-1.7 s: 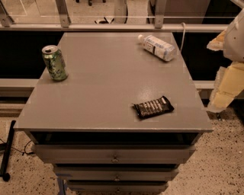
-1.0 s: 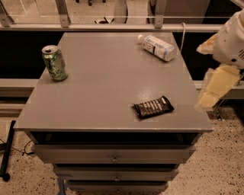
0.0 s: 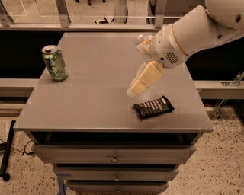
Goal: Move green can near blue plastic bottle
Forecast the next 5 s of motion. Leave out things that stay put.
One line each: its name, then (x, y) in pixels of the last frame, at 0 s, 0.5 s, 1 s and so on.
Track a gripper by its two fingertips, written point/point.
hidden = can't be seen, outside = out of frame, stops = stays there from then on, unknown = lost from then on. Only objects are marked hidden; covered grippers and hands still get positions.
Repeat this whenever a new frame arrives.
green can: (55, 63) (55, 63) (55, 63) (55, 63) (55, 63) (55, 63) (55, 63) (55, 63) (57, 61) (70, 55) (100, 53)
robot gripper: (130, 93)/(138, 47) (126, 92)/(136, 46) (108, 87)/(121, 45) (86, 82)/(103, 43) (69, 78)/(88, 43) (60, 76)/(80, 44) (51, 73)/(69, 46) (45, 69)/(60, 48) (46, 63)/(57, 50) (61, 58)/(71, 43) (91, 56)/(102, 40)

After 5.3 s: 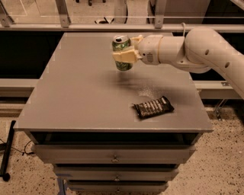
green can: (122, 53) (126, 50) (146, 41) (172, 33) (187, 36) (193, 42) (192, 48) (188, 51) (184, 54) (180, 55) (179, 54)
robot gripper: (114, 55)/(125, 40) (118, 54)/(129, 38) (137, 45)/(149, 28) (162, 37)/(176, 19) (177, 39)/(193, 23) (184, 44)/(199, 31) (183, 49)/(197, 38) (180, 52)/(194, 43) (176, 54)/(188, 45) (172, 55)/(185, 46) (172, 54)/(184, 45)

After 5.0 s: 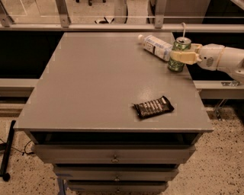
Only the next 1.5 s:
robot gripper: (172, 54)/(184, 45) (171, 60)/(186, 43) (171, 61)/(187, 41) (179, 56)/(197, 35)

